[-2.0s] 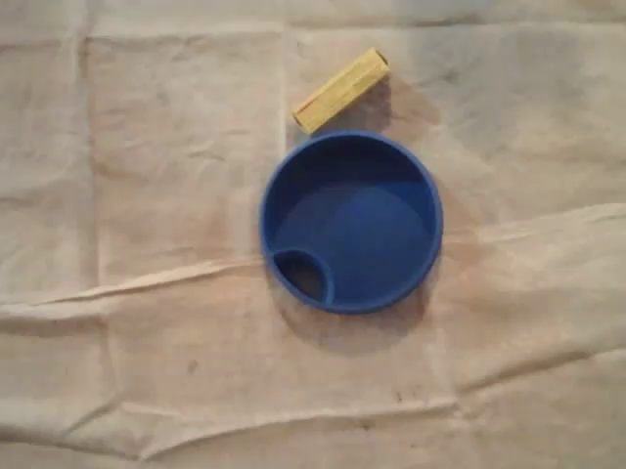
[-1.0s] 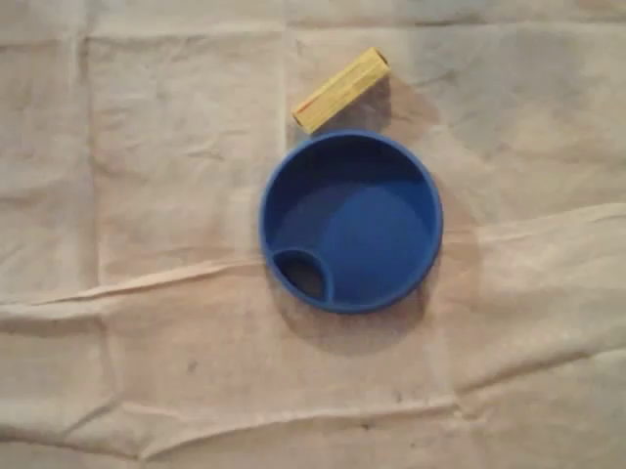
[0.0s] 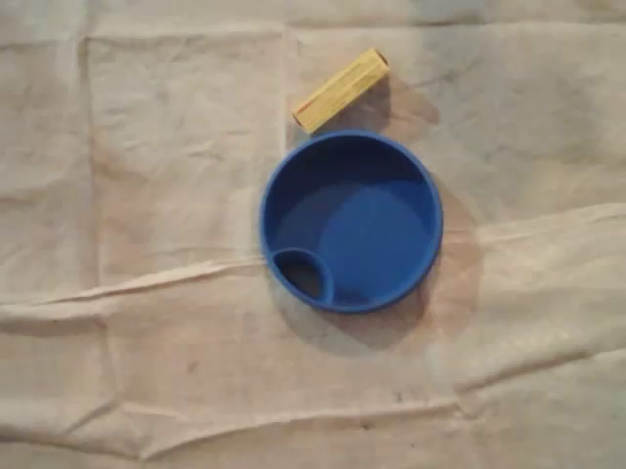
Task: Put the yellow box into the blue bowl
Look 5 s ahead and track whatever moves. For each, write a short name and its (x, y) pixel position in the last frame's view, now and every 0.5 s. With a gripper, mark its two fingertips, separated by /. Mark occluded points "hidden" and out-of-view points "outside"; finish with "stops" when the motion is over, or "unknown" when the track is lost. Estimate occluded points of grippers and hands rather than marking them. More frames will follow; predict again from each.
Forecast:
black robot gripper: outside outside outside (402, 43)/(405, 34) (402, 61)/(386, 27) (386, 85)/(364, 39) (389, 89)/(362, 41) (393, 99)/(364, 50) (394, 105)/(364, 55) (388, 105)/(359, 54) (391, 96)/(360, 48)

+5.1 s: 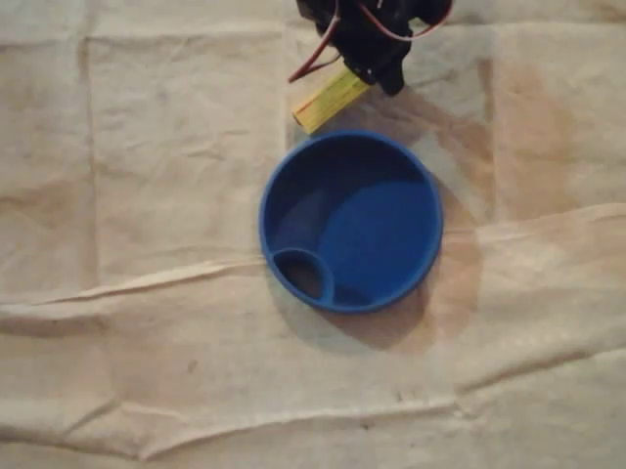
yellow box: (341, 91) (341, 91) (337, 87) (338, 72) (353, 72) (333, 163) (330, 208) (337, 227) stops
black robot gripper: (392, 94)/(360, 47) (394, 91)/(360, 48) (372, 89)/(350, 56) (369, 70)/(353, 45) (387, 65)/(375, 41) (370, 162)/(363, 135) (369, 216)/(359, 176) (378, 244)/(363, 183) (374, 171)/(370, 138) (382, 96)/(385, 82) (397, 53)/(400, 42)

